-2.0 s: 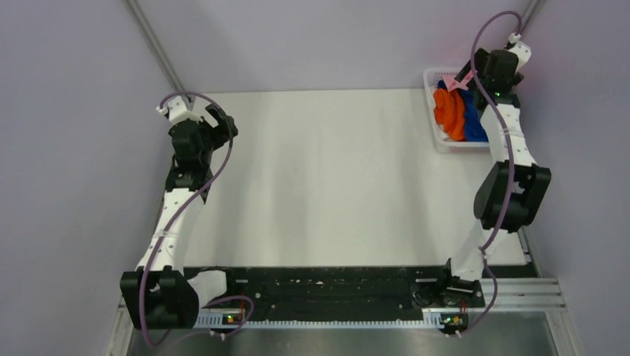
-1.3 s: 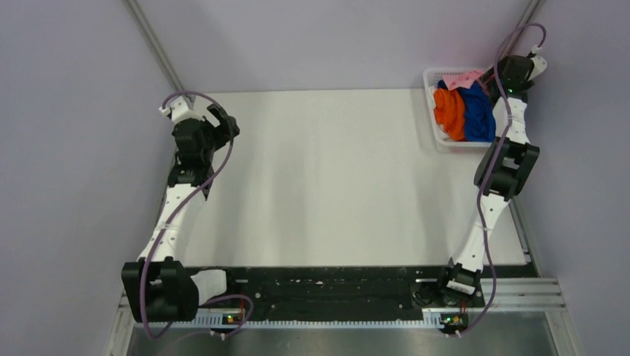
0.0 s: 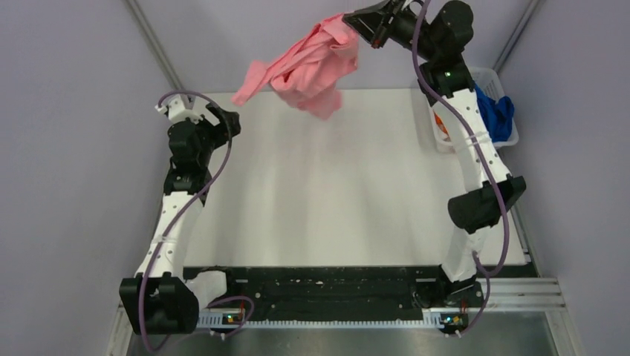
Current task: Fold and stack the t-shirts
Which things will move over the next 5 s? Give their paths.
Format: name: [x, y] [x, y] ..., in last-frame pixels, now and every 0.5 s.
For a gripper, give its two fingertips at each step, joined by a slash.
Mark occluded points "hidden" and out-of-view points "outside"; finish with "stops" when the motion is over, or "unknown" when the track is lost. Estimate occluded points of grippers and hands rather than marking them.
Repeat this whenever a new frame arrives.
pink t-shirt: [308, 68] [306, 160] [305, 173] [307, 173] [310, 173] [328, 178] [328, 177] [318, 137] [307, 109] [311, 136] [315, 162]
robot's left gripper: [212, 127]/[235, 113] [212, 169]/[233, 151] [211, 201]/[228, 179] [213, 213]/[227, 190] [221, 215]/[236, 194] [247, 218]/[262, 205] [259, 210]/[259, 210] [240, 121]/[240, 121] [183, 59]/[183, 59] [165, 72]/[165, 72] [249, 82]/[256, 80]
robot's right gripper: [343, 16]/[343, 16] [380, 152]/[406, 152] [323, 194]/[344, 180] [325, 215]/[338, 206] [362, 203]/[363, 203] [389, 203]/[389, 203] [388, 202]/[389, 202] [387, 127]/[387, 127] [436, 66]/[436, 66] [458, 88]/[459, 87] [415, 109]/[416, 109]

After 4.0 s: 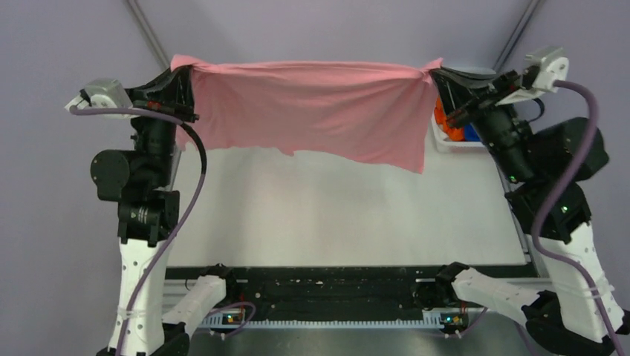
pink t-shirt: [307, 109] [311, 136] [315, 162] [312, 173] [306, 171] [313, 186] [324, 197] [325, 198] [325, 198] [324, 196] [323, 193]
robot's left gripper: [184, 59]/[184, 59] [165, 73]/[165, 73] [248, 79]/[254, 78] [249, 115]/[273, 110] [242, 155]/[261, 142] [244, 203]/[263, 186] [259, 182]/[281, 168] [286, 124]/[299, 119] [293, 130]/[301, 127] [300, 128]/[300, 128] [293, 95]/[297, 94]
robot's right gripper: [435, 66]/[436, 66] [459, 88]/[459, 87] [415, 108]/[416, 108] [386, 127]/[412, 130] [351, 172]/[377, 173] [376, 175]/[402, 179] [389, 155]/[415, 161] [376, 171]/[402, 175] [380, 176]/[407, 180] [383, 178]/[410, 182] [386, 179]/[413, 181]

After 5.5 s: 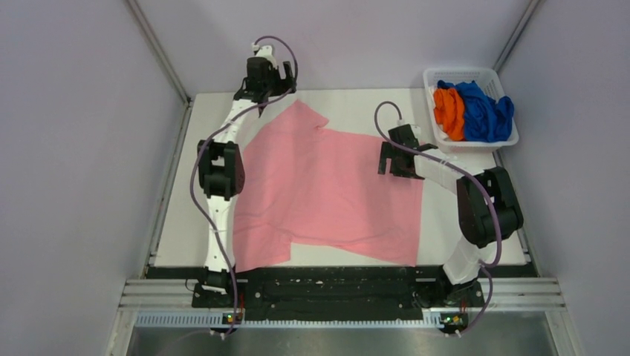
pink t-shirt: [321, 192] [321, 192] [327, 179] [328, 162] [328, 162] [328, 162] [328, 162] [328, 162] [328, 164] [326, 170] [328, 165]
robot's left gripper: [273, 86]/[295, 84] [281, 137]/[301, 129] [274, 133]/[290, 119] [272, 116]/[283, 99] [258, 131]/[277, 117] [256, 235]/[279, 224] [258, 246]/[266, 242] [270, 237]/[270, 237] [269, 248]/[269, 248] [273, 260]/[273, 260] [287, 203]/[287, 203]
robot's right gripper: [385, 172]/[413, 175] [383, 158]/[408, 164] [381, 139]/[405, 145] [380, 122]/[403, 126] [384, 143]/[411, 148] [401, 179]/[427, 191] [407, 190]/[433, 204] [416, 211]/[435, 225] [416, 207]/[421, 211] [421, 218]/[421, 218] [410, 201]/[411, 201]

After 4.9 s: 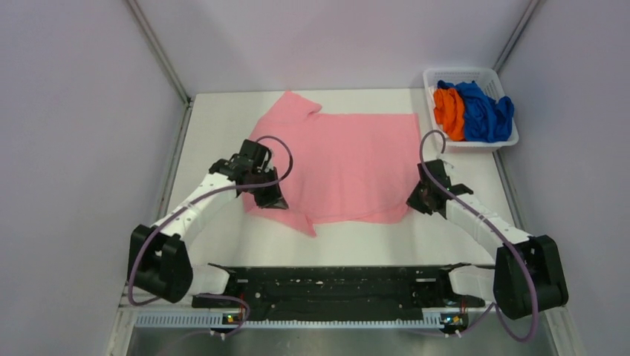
pink t-shirt: [328, 166] [330, 156] [331, 150] [331, 148] [331, 148] [331, 148] [328, 176] [328, 186] stops
robot's left gripper: [287, 207]/[287, 207] [280, 160]/[280, 160] [278, 131]/[278, 131] [278, 126]/[278, 126] [262, 135]/[282, 123] [270, 159]/[289, 147] [263, 196]/[283, 182] [269, 174]/[292, 165] [295, 178]/[310, 178] [294, 179]/[302, 179] [299, 181]/[299, 181]
robot's right gripper: [411, 204]/[411, 204] [410, 172]/[411, 173] [412, 160]/[413, 160] [416, 156]/[417, 156] [401, 145]/[426, 156] [377, 159]/[401, 167] [378, 182]/[402, 190] [381, 173]/[408, 180] [401, 166]/[427, 177] [405, 172]/[431, 182] [408, 172]/[435, 181]

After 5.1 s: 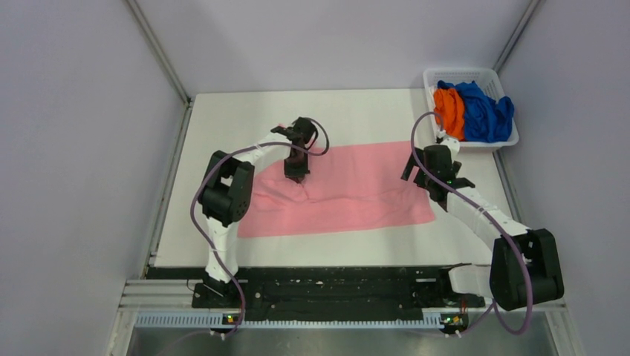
robot's left gripper: [299, 182]/[299, 182] [296, 184]/[300, 184] [297, 182]/[302, 182] [298, 184]/[301, 184] [301, 185]/[301, 185] [310, 183]/[310, 183] [281, 151]/[304, 144] [267, 148]/[287, 136] [251, 147]/[270, 134] [253, 116]/[272, 108] [263, 127]/[276, 123]
robot's right gripper: [409, 172]/[436, 181] [409, 173]/[437, 182] [410, 174]/[437, 183] [410, 174]/[438, 183] [412, 174]/[440, 183] [414, 174]/[441, 183] [403, 172]/[430, 179] [385, 166]/[409, 175] [385, 152]/[410, 160] [384, 136]/[408, 143] [385, 138]/[410, 144]

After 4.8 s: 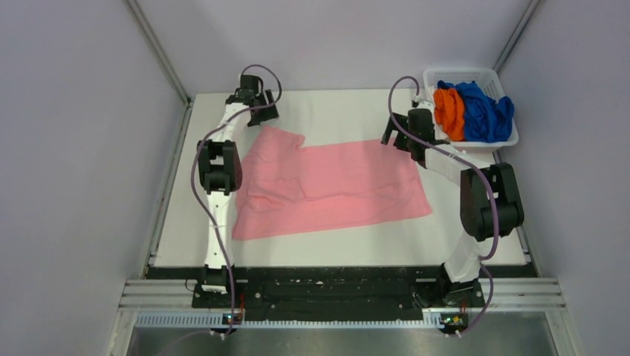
pink t-shirt: [324, 184] [324, 184] [325, 185] [326, 186] [327, 187] [329, 188] [331, 189] [334, 194] [338, 196] stops
robot's left gripper: [260, 124]/[277, 118] [270, 129]/[270, 129] [272, 134]/[272, 134] [276, 137]/[276, 137] [277, 143]/[277, 143] [271, 148]/[271, 148] [265, 156]/[265, 156] [257, 172]/[257, 172] [252, 196]/[252, 196] [237, 225]/[262, 209] [246, 203]/[264, 188]
robot's right gripper: [385, 136]/[410, 143] [387, 141]/[412, 146] [388, 125]/[410, 130] [392, 131]/[408, 135] [400, 135]/[404, 136] [407, 140]/[407, 140] [411, 139]/[411, 139] [415, 140]/[416, 140] [422, 135]/[423, 135] [418, 155]/[438, 159] [393, 160]/[420, 164]

